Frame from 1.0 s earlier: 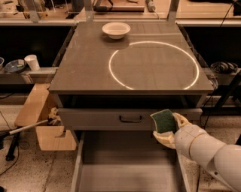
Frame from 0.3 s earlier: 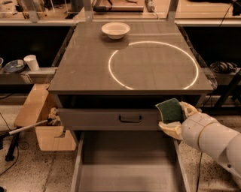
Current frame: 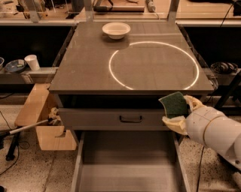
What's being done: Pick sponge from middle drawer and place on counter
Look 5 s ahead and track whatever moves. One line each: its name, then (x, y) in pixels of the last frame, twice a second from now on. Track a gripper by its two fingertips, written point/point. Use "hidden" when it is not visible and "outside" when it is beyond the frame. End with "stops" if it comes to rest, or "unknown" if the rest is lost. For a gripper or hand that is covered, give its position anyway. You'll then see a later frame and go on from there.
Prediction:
green sponge: (174, 106) (174, 102) (171, 95) (168, 89) (166, 85) (166, 81) (165, 76) (163, 68) (161, 62) (158, 61) (154, 58)
robot gripper: (163, 119)/(185, 97) (163, 114)/(185, 92) (160, 109)/(181, 85) (157, 103)/(178, 79) (156, 99)/(176, 74) (156, 95)/(175, 71) (156, 90)/(174, 66) (155, 83)/(172, 58) (153, 77)/(170, 52) (150, 75)/(166, 50) (146, 72)/(161, 47)

